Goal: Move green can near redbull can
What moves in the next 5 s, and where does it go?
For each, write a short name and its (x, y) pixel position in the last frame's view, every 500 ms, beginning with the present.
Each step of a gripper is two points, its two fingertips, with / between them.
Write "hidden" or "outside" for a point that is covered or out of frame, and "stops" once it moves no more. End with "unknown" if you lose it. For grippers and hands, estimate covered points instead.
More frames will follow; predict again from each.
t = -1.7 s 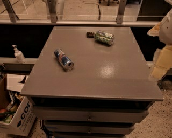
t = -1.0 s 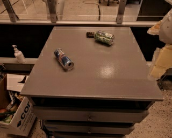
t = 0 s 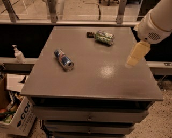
robot gripper with yellow fingers: (128, 66)/(134, 29) (124, 62)/(132, 28) (120, 59)/(130, 27) (115, 55)/(126, 26) (109, 51)/(120, 25) (102, 48)/(114, 25) (98, 46)/(110, 25) (96, 45)/(108, 27) (98, 43)/(106, 30) (101, 41)/(106, 32) (101, 41)/(106, 32)

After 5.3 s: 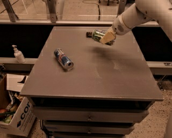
green can: (103, 37) (98, 45) (96, 47) (90, 55) (86, 59) (83, 62) (80, 64) stops
blue and silver Red Bull can: (64, 59) (64, 59) (64, 59) (64, 59) (63, 60) (61, 60) (60, 61) stops
robot gripper with yellow fingers: (101, 42)/(105, 32) (96, 50)/(100, 39) (95, 53)/(99, 42) (89, 61)/(92, 49) (85, 66)/(88, 54) (83, 68)/(86, 56) (80, 71)/(83, 58) (80, 71)/(83, 58) (80, 72)/(83, 57) (84, 78)/(88, 48) (87, 75)/(92, 45)

